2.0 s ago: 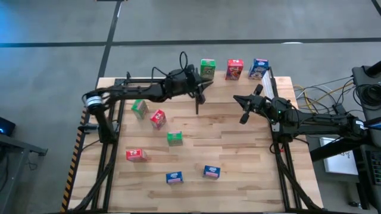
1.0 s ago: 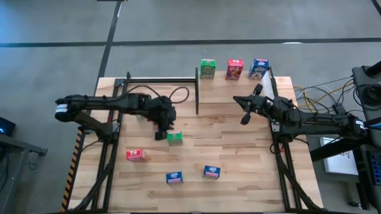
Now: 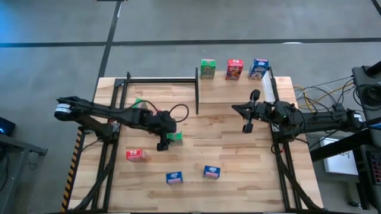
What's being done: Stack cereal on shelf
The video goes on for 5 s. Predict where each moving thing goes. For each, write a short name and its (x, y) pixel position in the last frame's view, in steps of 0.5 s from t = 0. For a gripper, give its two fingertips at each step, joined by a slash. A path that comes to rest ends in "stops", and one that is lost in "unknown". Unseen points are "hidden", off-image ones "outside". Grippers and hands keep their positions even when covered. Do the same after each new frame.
green cereal box: (175, 139) (175, 139) (175, 139) (186, 134) (198, 111) (204, 95) (208, 85) (207, 90) stops
robot's left gripper: (175, 130)/(174, 141) (174, 133)/(174, 143) (174, 135)/(174, 141) (183, 130)/(181, 137) (194, 107)/(193, 114) (202, 86)/(203, 92) (204, 82)/(204, 89) (204, 82)/(204, 91) (195, 84)/(195, 93) (198, 93)/(198, 100) (200, 95)/(200, 96)
robot's right gripper: (232, 105)/(232, 105) (232, 105)/(232, 105) (232, 105)/(232, 105) (232, 105)/(232, 105) (232, 105)/(232, 105) (232, 105)/(232, 105) (232, 105)/(232, 105) (232, 105)/(232, 105) (232, 105)/(232, 105) (225, 101)/(225, 101) (217, 98)/(217, 98)

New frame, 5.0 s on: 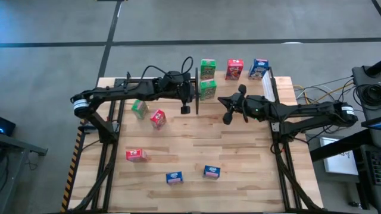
green cereal box: (207, 90) (210, 87) (210, 87) (209, 87) (208, 84) (208, 84) (208, 83) stops
robot's left gripper: (200, 95)/(200, 96) (201, 90)/(201, 90) (201, 88)/(201, 89) (203, 95)/(203, 95) (203, 89)/(203, 90) (203, 90)/(203, 91) (203, 90)/(203, 90) (201, 86)/(201, 86) (201, 86)/(201, 86) (199, 89)/(199, 90) (191, 100)/(191, 101)
robot's right gripper: (217, 98)/(217, 98) (217, 98)/(217, 98) (220, 93)/(220, 93) (216, 91)/(216, 91) (215, 90)/(215, 90) (211, 96)/(211, 96) (211, 91)/(211, 91) (211, 90)/(211, 90) (213, 88)/(213, 88) (213, 91)/(213, 91) (211, 106)/(211, 106)

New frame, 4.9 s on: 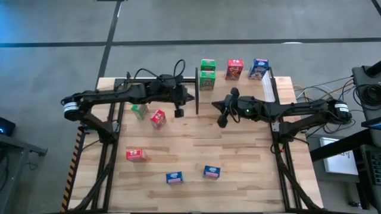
robot's left gripper: (194, 98)/(194, 99) (180, 106)/(180, 106) (174, 113)/(174, 113) stops
robot's right gripper: (211, 103)/(211, 103) (210, 119)/(210, 119) (212, 135)/(212, 135) (214, 164)/(214, 164) (214, 174)/(214, 171) (211, 177)/(212, 165) (212, 178)/(213, 165) (212, 177)/(213, 167) (212, 176)/(213, 168) (213, 174)/(214, 166) (220, 151)/(221, 143)

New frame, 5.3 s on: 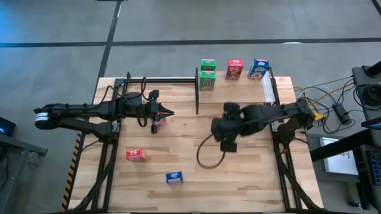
robot's right gripper: (221, 132)/(221, 124) (239, 99)/(240, 91) (254, 89)/(257, 82) (254, 90)/(256, 83) (250, 88)/(253, 82) (249, 89)/(252, 83) (250, 87)/(254, 79) (249, 82)/(253, 74) (246, 93)/(248, 91) (251, 89)/(251, 89) (255, 85)/(255, 85)

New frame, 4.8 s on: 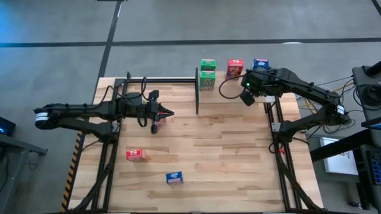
robot's right gripper: (253, 87)/(253, 87) (255, 85)/(255, 85) (255, 89)/(255, 89) (258, 86)/(258, 86) (252, 89)/(252, 89) (255, 85)/(255, 85) (255, 91)/(255, 91) (254, 95)/(254, 95) (253, 90)/(253, 90) (240, 92)/(240, 92) (235, 82)/(235, 82)

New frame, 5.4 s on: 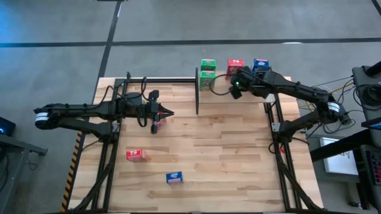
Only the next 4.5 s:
robot's right gripper: (244, 80)/(244, 80) (249, 79)/(249, 79) (251, 78)/(251, 78) (251, 76)/(251, 76) (245, 81)/(245, 81) (257, 86)/(257, 86) (256, 82)/(256, 82) (255, 81)/(255, 81) (249, 84)/(249, 84) (233, 93)/(233, 93)

